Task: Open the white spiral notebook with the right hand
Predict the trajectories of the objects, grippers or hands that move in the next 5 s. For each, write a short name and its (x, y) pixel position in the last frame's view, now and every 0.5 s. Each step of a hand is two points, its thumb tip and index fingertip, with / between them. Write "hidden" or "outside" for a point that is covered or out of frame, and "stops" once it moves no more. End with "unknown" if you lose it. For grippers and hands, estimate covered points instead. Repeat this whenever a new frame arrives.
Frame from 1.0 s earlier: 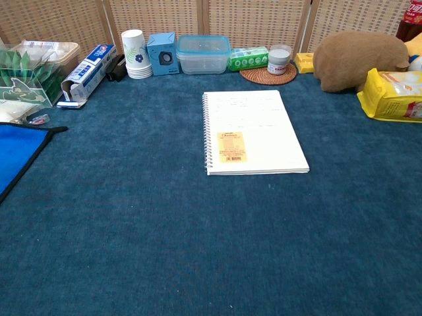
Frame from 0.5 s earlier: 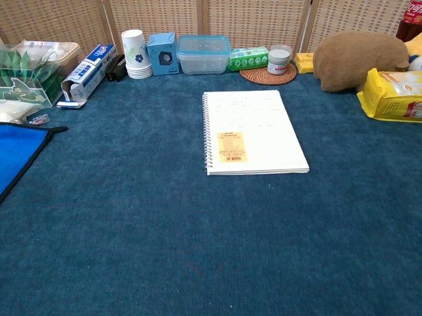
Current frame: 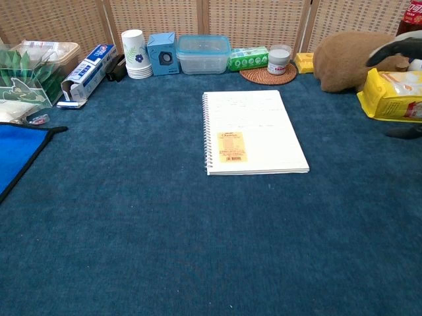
right robot hand: (387, 134)/(367, 65) (316, 146)/(292, 90) (302, 156)/(277, 104) (306, 162)/(282, 112) (308, 162)/(283, 110) (311, 163)/(286, 111) (313, 163)/(287, 111) (309, 162)/(283, 109) (294, 155)/(269, 103) (311, 158)/(285, 105) (316, 168)/(287, 115)

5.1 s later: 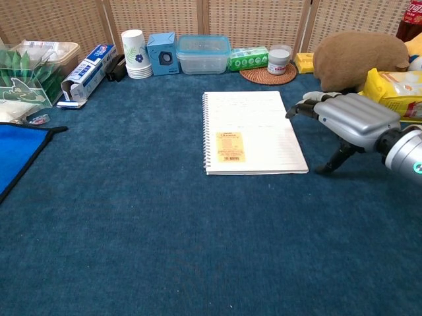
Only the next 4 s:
white spiral notebook: (250, 134) (248, 132) (243, 127) (237, 123) (228, 119) (196, 116) (196, 133) stops
right robot hand: (316, 170)/(287, 117) (298, 159)/(270, 105) (278, 132)/(253, 72) (224, 101)/(213, 38) (192, 74)/(196, 1) (161, 87)/(156, 7) (190, 96)/(182, 18) (292, 105)/(276, 24) (402, 135)/(384, 55)

